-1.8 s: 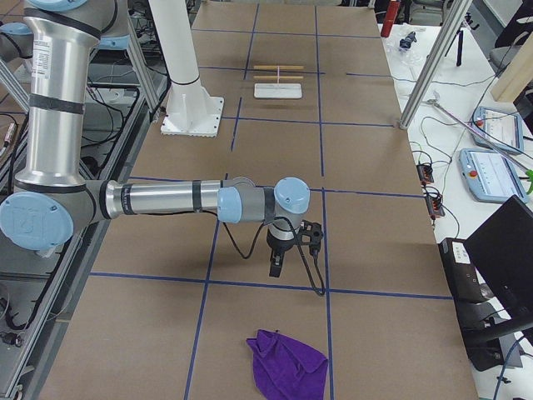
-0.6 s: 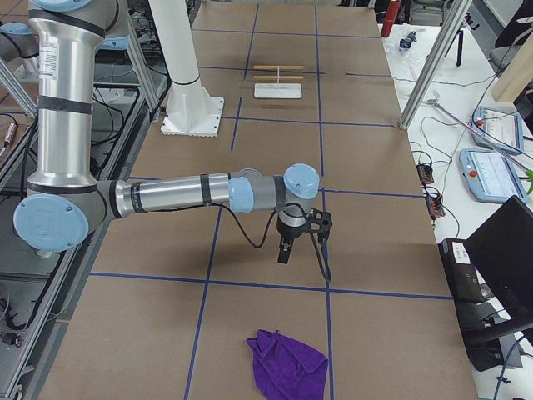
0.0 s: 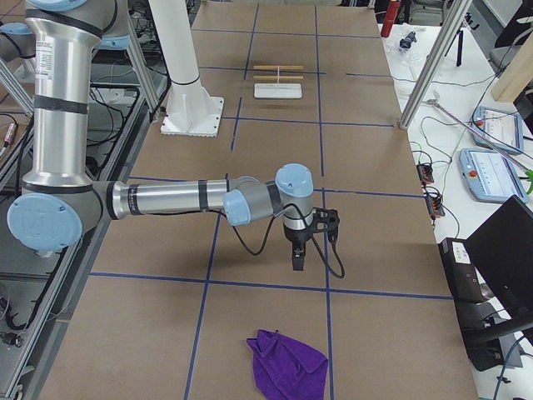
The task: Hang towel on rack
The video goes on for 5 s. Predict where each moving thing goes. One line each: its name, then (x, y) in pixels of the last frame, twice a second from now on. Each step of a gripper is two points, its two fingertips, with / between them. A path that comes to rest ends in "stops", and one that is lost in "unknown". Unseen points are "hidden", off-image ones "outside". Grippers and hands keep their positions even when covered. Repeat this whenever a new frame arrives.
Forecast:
purple towel: (288, 367) (288, 367) (288, 367) (288, 367) (288, 367) (289, 367) (289, 368) (292, 361) (298, 309) (305, 234) (313, 158)
robot's left gripper: outside outside outside outside outside outside outside outside outside (324, 3)/(318, 8) (327, 16)/(326, 18)
robot's right gripper: (302, 243)/(300, 269) (275, 291)/(281, 320) (280, 286)/(285, 315) (271, 307)/(280, 330) (259, 336)/(269, 358) (267, 349)/(273, 361) (275, 347)/(275, 347) (291, 322)/(291, 322) (310, 240)/(310, 241) (326, 166)/(326, 166) (326, 110)/(326, 110)

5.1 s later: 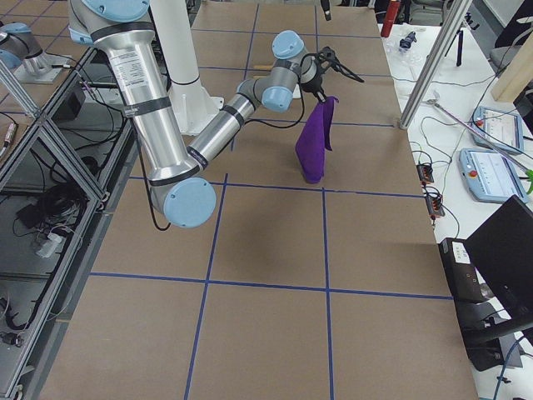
purple towel: (314, 143) (302, 120) (291, 97) (289, 94) (289, 92) (290, 92) (293, 91) (297, 90) stops
robot's left gripper: (327, 21)/(327, 22) (316, 45)/(321, 46) (302, 64)/(309, 65) (294, 73)/(301, 74) (291, 75)/(298, 76) (295, 76)/(295, 76) (294, 76)/(295, 76) (290, 75)/(298, 76) (293, 72)/(303, 72) (302, 67)/(312, 67) (302, 69)/(312, 69)
robot's right gripper: (323, 100)/(323, 100) (307, 68)/(307, 68) (297, 55)/(297, 55) (293, 49)/(293, 49) (294, 47)/(294, 47) (295, 47)/(295, 47) (296, 48)/(296, 48) (303, 47)/(303, 47) (305, 45)/(305, 45) (298, 45)/(299, 45) (297, 42)/(297, 42)

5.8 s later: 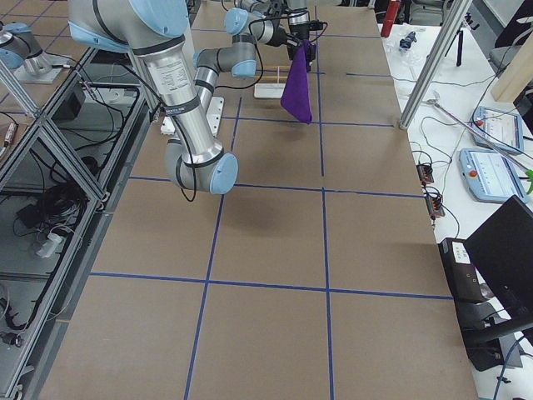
purple towel: (297, 88) (294, 87) (293, 87) (291, 88) (294, 89) (292, 83) (285, 76) (281, 74) (282, 79) stops
robot's left gripper: (297, 71)/(307, 72) (292, 75)/(302, 76) (295, 77)/(296, 77) (297, 75)/(297, 75) (299, 67)/(299, 67) (293, 61)/(293, 61) (286, 56)/(286, 56) (281, 53)/(281, 53) (282, 50)/(281, 53) (286, 34)/(286, 39) (292, 9)/(291, 16)
robot's right gripper: (301, 44)/(302, 44) (302, 42)/(302, 42) (302, 42)/(302, 42) (300, 46)/(301, 46) (291, 66)/(300, 75) (295, 97)/(303, 110) (300, 125)/(304, 140) (299, 154)/(304, 170) (296, 167)/(301, 184) (292, 190)/(293, 208) (283, 224)/(284, 247)

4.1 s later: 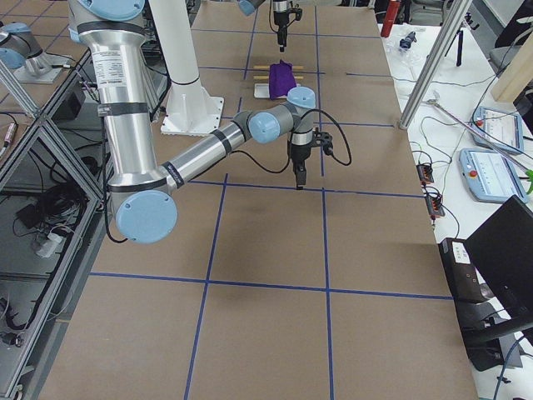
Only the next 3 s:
robot's left gripper: (283, 48)/(281, 52) (288, 29)/(287, 35) (292, 2)/(290, 10) outside stops
robot's right gripper: (296, 172)/(299, 188) (290, 197)/(291, 216) (280, 231)/(281, 256) (274, 244)/(275, 271) stops

